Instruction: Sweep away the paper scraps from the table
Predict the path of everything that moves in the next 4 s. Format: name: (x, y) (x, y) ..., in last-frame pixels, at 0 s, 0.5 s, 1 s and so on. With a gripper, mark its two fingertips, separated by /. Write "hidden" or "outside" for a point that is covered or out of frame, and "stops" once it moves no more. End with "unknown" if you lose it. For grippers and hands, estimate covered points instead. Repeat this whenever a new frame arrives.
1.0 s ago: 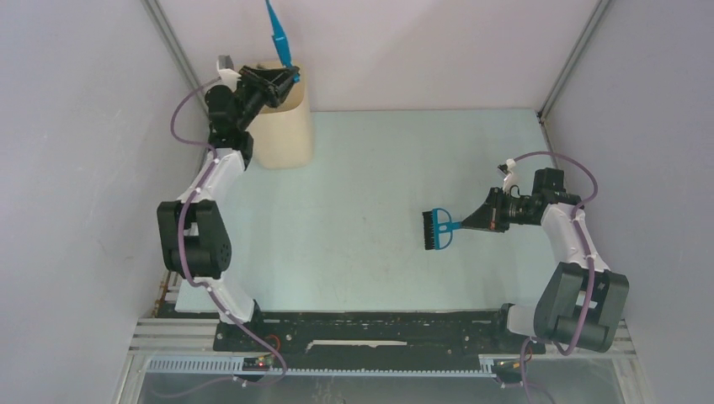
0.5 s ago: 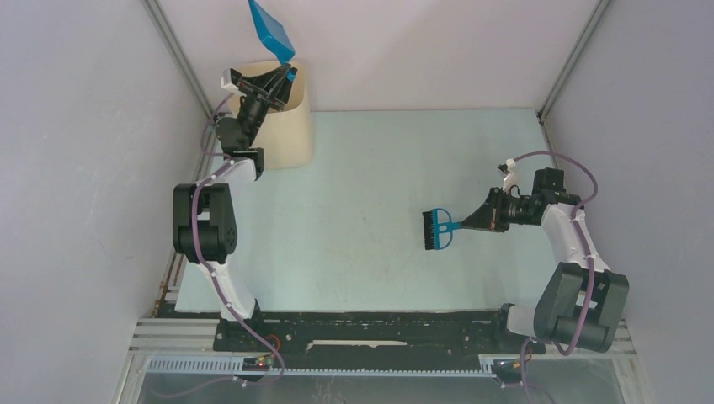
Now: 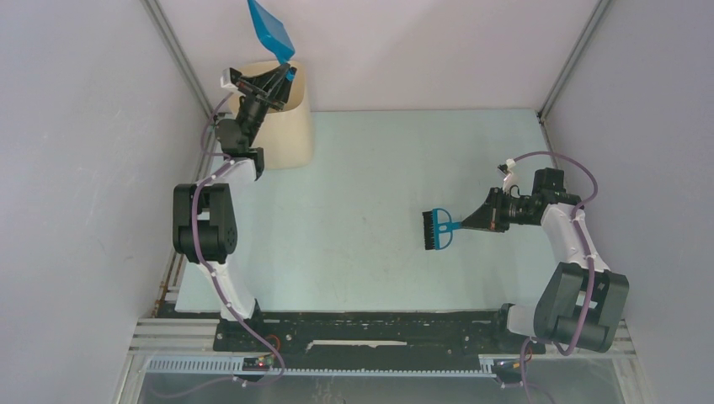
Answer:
blue dustpan: (272, 33) (321, 80) (369, 188) (364, 225) (360, 243) stops
blue hand brush: (440, 229) (440, 229) (440, 229) (440, 230) (441, 233) (418, 265) (408, 277) stops
robot's left gripper: (292, 66)/(290, 65) (330, 115)/(330, 113) (352, 218)/(355, 218) (339, 257)/(342, 259) (333, 260)/(342, 266) (318, 224)/(335, 232) (313, 221)/(330, 229) (313, 222)/(331, 230) (302, 216)/(333, 227)
robot's right gripper: (462, 224)/(462, 224) (462, 224)/(462, 224) (462, 224)/(462, 224) (462, 224)/(462, 224) (461, 226)/(461, 226) (435, 248)/(435, 248) (422, 259)/(422, 259) (430, 240)/(440, 238) (478, 195)/(505, 192)

